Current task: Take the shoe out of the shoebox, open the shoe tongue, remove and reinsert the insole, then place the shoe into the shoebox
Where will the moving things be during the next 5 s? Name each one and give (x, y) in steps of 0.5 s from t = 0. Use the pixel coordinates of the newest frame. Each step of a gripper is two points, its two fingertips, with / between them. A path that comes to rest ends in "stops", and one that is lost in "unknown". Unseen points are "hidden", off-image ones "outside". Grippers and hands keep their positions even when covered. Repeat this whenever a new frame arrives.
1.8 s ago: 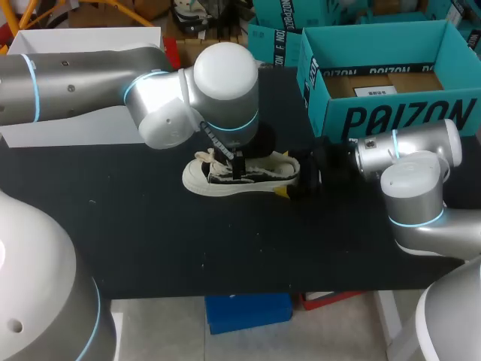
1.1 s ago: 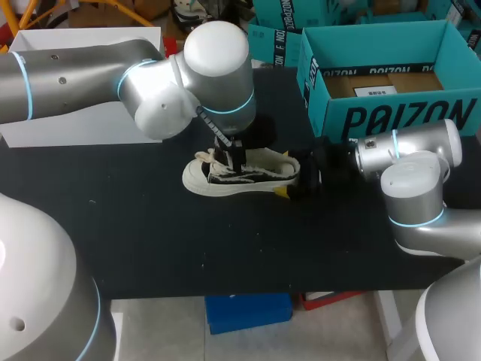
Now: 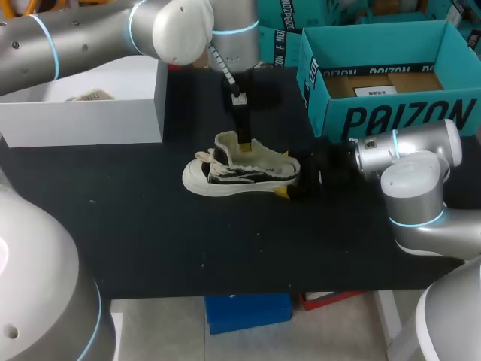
robot's left gripper: (250, 147)/(250, 147) (244, 146)/(244, 146) (244, 147)/(244, 147) (250, 161)/(250, 161) (255, 171)/(255, 171) (254, 179)/(254, 179) (253, 182)/(253, 182) (254, 182)/(254, 182) (254, 181)/(254, 183) (252, 179)/(253, 184) (248, 182)/(249, 185)

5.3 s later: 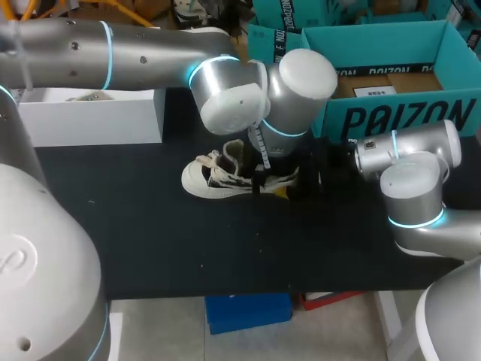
robot's left gripper: (244, 183)/(245, 186) (241, 181)/(242, 185) (238, 174)/(239, 179) (239, 174)/(239, 180) (242, 178)/(242, 178) (243, 182)/(243, 182) (249, 176)/(249, 176) (251, 171)/(251, 171) (251, 168)/(251, 168) (250, 164)/(250, 164) (250, 159)/(250, 159)

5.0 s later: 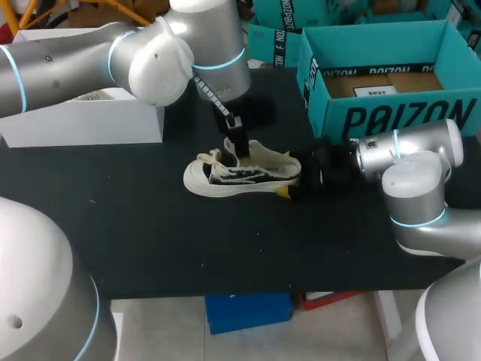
robot's left gripper: (250, 159)/(250, 159) (253, 152)/(253, 152) (258, 151)/(258, 151) (256, 152)/(256, 152) (256, 172)/(256, 172) (255, 179)/(255, 179) (252, 180)/(252, 180) (254, 182)/(254, 182) (256, 183)/(256, 183) (255, 180)/(256, 186) (253, 181)/(254, 186)

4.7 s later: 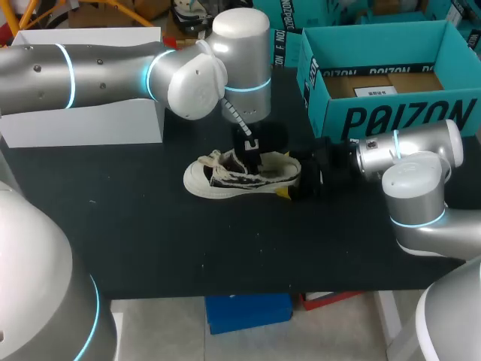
blue insole: hidden hidden hidden hidden hidden hidden hidden (244, 171) (244, 169) (256, 167) (260, 167)
robot's left gripper: (255, 181)/(256, 186) (252, 181)/(253, 186) (250, 179)/(250, 187) (247, 174)/(247, 183) (246, 165)/(246, 175) (241, 157)/(242, 167) (243, 165)/(243, 166) (238, 167)/(238, 168) (246, 171)/(246, 171) (260, 167)/(260, 167) (265, 170)/(265, 171)

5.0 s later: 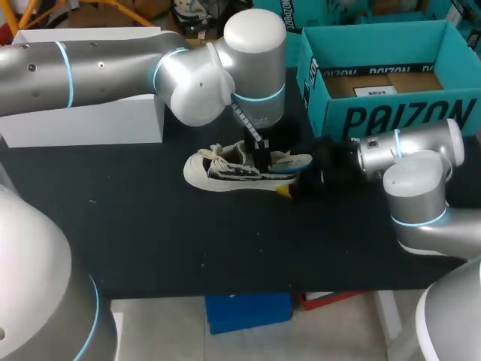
blue insole: (260, 167) (260, 167) (260, 167) (260, 167) (261, 166) (269, 161) (277, 146) (284, 127) (286, 116) (279, 118) (272, 119)
robot's left gripper: (265, 170)/(265, 171) (279, 152)/(280, 175) (289, 155)/(287, 184) (294, 158)/(293, 175) (297, 163)/(297, 165) (294, 156)/(294, 157) (306, 122)/(306, 123) (298, 83)/(297, 84) (279, 88)/(278, 89) (280, 90)/(279, 91) (259, 71)/(258, 71)

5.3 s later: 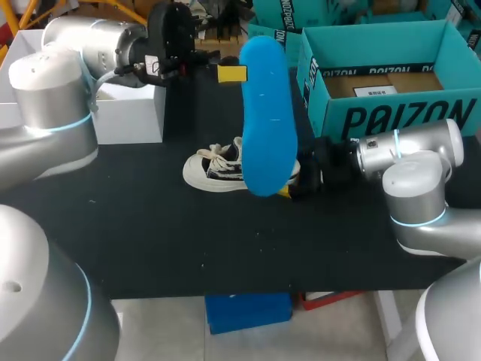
blue insole: (268, 120) (256, 122) stops
robot's left gripper: (248, 67)/(247, 68) (234, 71)/(233, 71) stops
robot's right gripper: (277, 189)/(278, 165) (277, 189)/(278, 165) (286, 184)/(285, 156) (297, 172)/(295, 145) (291, 164)/(289, 137) (284, 163)/(281, 135) (281, 165)/(278, 138) (280, 165)/(278, 138) (282, 166)/(281, 137) (286, 165)/(285, 137) (291, 166)/(290, 138)

